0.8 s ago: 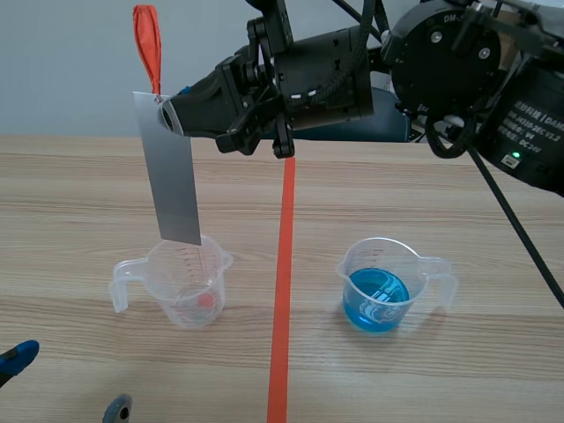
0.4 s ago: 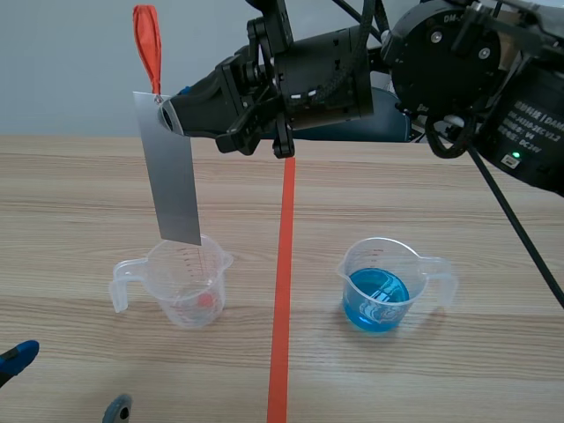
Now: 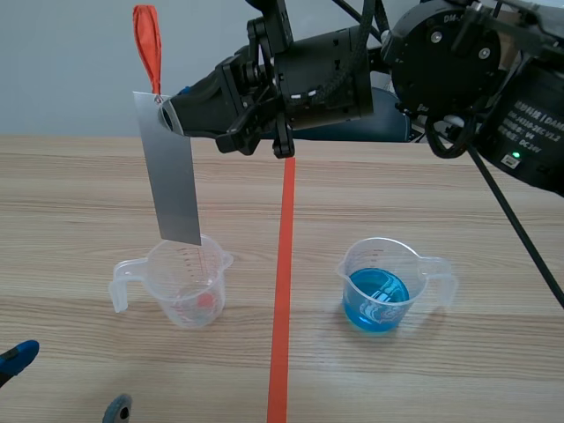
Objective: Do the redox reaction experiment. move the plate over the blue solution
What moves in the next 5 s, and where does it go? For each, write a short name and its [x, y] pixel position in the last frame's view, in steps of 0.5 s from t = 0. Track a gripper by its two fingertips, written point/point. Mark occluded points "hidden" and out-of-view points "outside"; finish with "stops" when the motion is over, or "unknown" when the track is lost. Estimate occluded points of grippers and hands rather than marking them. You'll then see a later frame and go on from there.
metal plate with red loop: [169, 162] [181, 144] [259, 146] [337, 147] [407, 149] [426, 164] [433, 175] [431, 186] [425, 195] [429, 197] [432, 197]
robot's left gripper: [30, 354]/[114, 401] [30, 354]/[114, 401] [8, 349]/[89, 403] outside/[65, 410] outside outside outside [110, 197]/[110, 197] [202, 216]/[202, 216] [269, 219]/[269, 219] [299, 218]/[299, 218]
robot's right gripper: [173, 111]/[173, 111] [189, 90]/[189, 90] [276, 65]/[277, 65] [396, 46]/[396, 45] [440, 102]/[440, 102] [468, 116]/[468, 115] [480, 128]/[480, 127] [467, 145]/[467, 144] [465, 153]/[465, 152] [465, 155]/[465, 155] [471, 155]/[471, 154]

